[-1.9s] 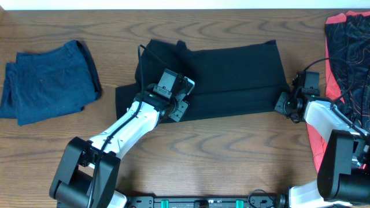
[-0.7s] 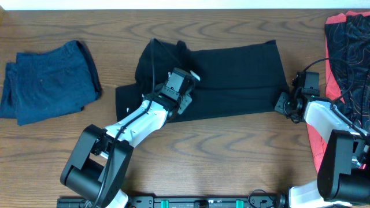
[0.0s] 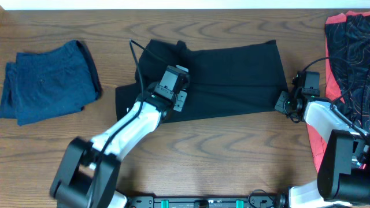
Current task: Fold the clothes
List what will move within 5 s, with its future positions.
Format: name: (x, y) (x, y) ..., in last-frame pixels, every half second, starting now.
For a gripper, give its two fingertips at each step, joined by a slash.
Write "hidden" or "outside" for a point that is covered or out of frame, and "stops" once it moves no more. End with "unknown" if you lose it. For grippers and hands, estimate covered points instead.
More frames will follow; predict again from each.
robot's left gripper: (168, 88)/(179, 93) (184, 102)/(195, 108) (185, 106)/(196, 112) stops
robot's right gripper: (283, 105)/(286, 106) (288, 84)/(294, 87) (281, 98)/(287, 100) (283, 98)/(283, 98) (282, 73)/(286, 76) (278, 83)/(280, 84) (278, 88)/(281, 90) (279, 95)/(282, 97) (279, 92)/(284, 95) (278, 92)/(278, 92) (293, 75)/(297, 77)

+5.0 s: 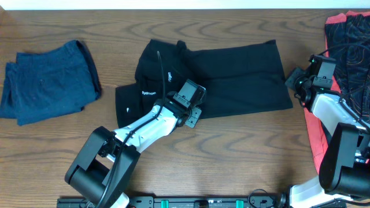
black shirt with white lettering: (204, 84) (204, 84) (204, 84) (204, 84) (205, 85) (206, 93) (207, 101) (208, 108) stops
robot's left gripper: (185, 108)/(195, 114) (184, 109)/(195, 115) (179, 117)/(190, 122) (168, 118)/(179, 122) (142, 106)/(154, 106) (144, 113)/(155, 113) (139, 129)/(150, 128) (136, 141)/(147, 141) (134, 104)/(155, 103) (138, 60)/(157, 58) (146, 64)/(161, 63)
robot's right gripper: (293, 75)/(297, 77) (283, 87)/(286, 89) (288, 108)/(292, 110) (294, 119)/(296, 120) (297, 87)/(302, 89) (283, 95)/(287, 97) (289, 110)/(293, 111) (294, 128)/(298, 129) (297, 95)/(310, 101) (294, 95)/(307, 100) (293, 97)/(306, 102)

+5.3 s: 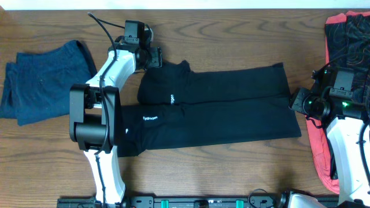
black shirt with white lettering: (207, 109) (207, 109) (207, 109) (207, 110) (207, 110) (207, 110) (207, 110) (207, 113) (205, 122) (204, 124) (203, 126)
robot's left gripper: (147, 60)/(162, 59) (157, 61)/(158, 61) (156, 57)/(157, 57) (156, 61)/(156, 61) (157, 62)/(158, 62) (158, 62)/(158, 62) (158, 62)/(158, 62) (156, 78)/(157, 78) (150, 107)/(151, 107) (147, 118)/(148, 118) (152, 143)/(153, 143)
robot's right gripper: (293, 97)/(306, 103) (293, 98)/(306, 103) (292, 86)/(305, 91) (271, 68)/(285, 71) (270, 64)/(285, 67) (270, 62)/(286, 65) (276, 65)/(276, 65) (291, 73)/(291, 73) (293, 97)/(293, 97) (293, 112)/(293, 112) (293, 116)/(297, 117)

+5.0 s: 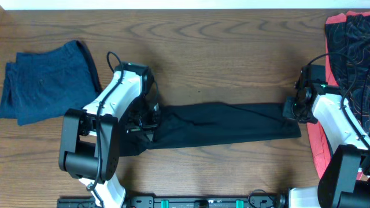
robot's left gripper: (152, 143)/(153, 143) (151, 130)/(153, 129) (155, 115)/(163, 114) (146, 115)/(154, 114) (131, 123)/(137, 121) (133, 111)/(140, 109) (162, 119)/(168, 119) (164, 126)/(170, 126) stops
robot's right gripper: (293, 116)/(297, 117) (292, 117)/(298, 118) (291, 116)/(298, 118) (290, 116)/(298, 118) (290, 116)/(298, 118) (289, 116)/(297, 118) (291, 120)/(306, 124) (286, 119)/(299, 123) (285, 124)/(295, 127) (292, 128)/(295, 129) (291, 111)/(291, 111)

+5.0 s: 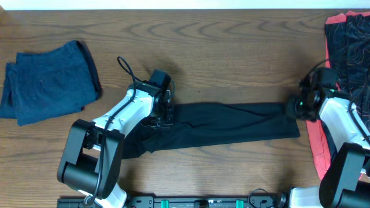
black shirt with white lettering: (203, 127) (213, 117) (210, 115) (207, 120) (206, 121) (206, 121) (206, 121) (208, 121) (210, 121) (212, 120) (213, 120)
robot's left gripper: (164, 126)/(170, 126) (165, 125)/(171, 125) (165, 125)/(171, 124) (165, 125)/(171, 124) (165, 126)/(171, 125) (157, 118)/(174, 119) (155, 116)/(173, 116) stops
robot's right gripper: (291, 111)/(291, 111) (292, 70)/(292, 70) (289, 73)/(289, 73) (294, 102)/(294, 102) (295, 110)/(304, 113) (283, 104)/(300, 107) (283, 104)/(293, 106) (291, 106)/(291, 106) (321, 92)/(321, 92) (274, 95)/(274, 95) (250, 99)/(252, 99)

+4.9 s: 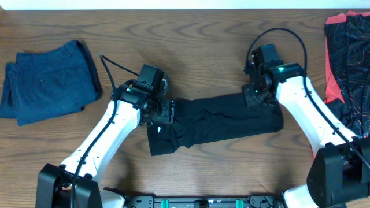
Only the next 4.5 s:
robot's right gripper: (254, 99)/(254, 99) (235, 103)/(247, 100) (242, 107)/(252, 104) (254, 121)/(258, 121) (232, 120)/(240, 119) (241, 122)/(245, 122) (234, 129)/(234, 129) (236, 134)/(238, 133) (243, 101)/(248, 100) (241, 98)/(246, 98)

